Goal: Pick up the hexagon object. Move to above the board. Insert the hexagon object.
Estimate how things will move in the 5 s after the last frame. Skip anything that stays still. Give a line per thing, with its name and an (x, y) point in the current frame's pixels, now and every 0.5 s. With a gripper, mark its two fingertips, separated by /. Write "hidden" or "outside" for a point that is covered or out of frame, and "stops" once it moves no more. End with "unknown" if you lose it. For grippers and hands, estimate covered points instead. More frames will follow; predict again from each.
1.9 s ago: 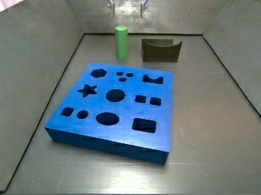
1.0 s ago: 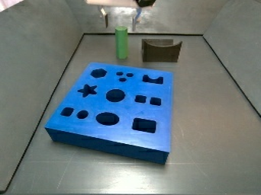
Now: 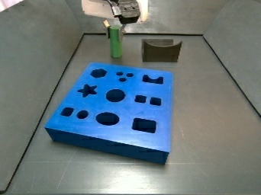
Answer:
green hexagonal peg: (116, 41) (115, 41) (114, 41) (114, 34) (117, 17) (119, 3) (120, 0) hidden hidden hidden hidden
gripper: (123, 41)/(110, 39) (121, 41)/(111, 39) (118, 40)/(108, 38) (120, 34)/(110, 32) (123, 15)/(112, 14) outside outside outside outside outside outside

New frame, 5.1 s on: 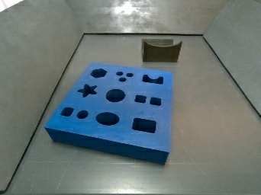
green hexagonal peg: hidden (120, 0) (119, 2) (112, 23) (104, 42) (99, 51) (96, 54) (96, 56) (96, 59) (91, 65) (88, 70)
blue board with shaped holes: (113, 112) (113, 112) (113, 112) (113, 112) (113, 112) (113, 112) (113, 112) (113, 112) (113, 114) (110, 114) (107, 114)
gripper: outside outside outside (127, 23)/(109, 21) (114, 44)/(98, 42) (108, 51)/(93, 49) (104, 55)/(89, 52) (105, 54)/(89, 52) (104, 60)/(88, 58) (101, 66)/(86, 64) (97, 72)/(82, 70)

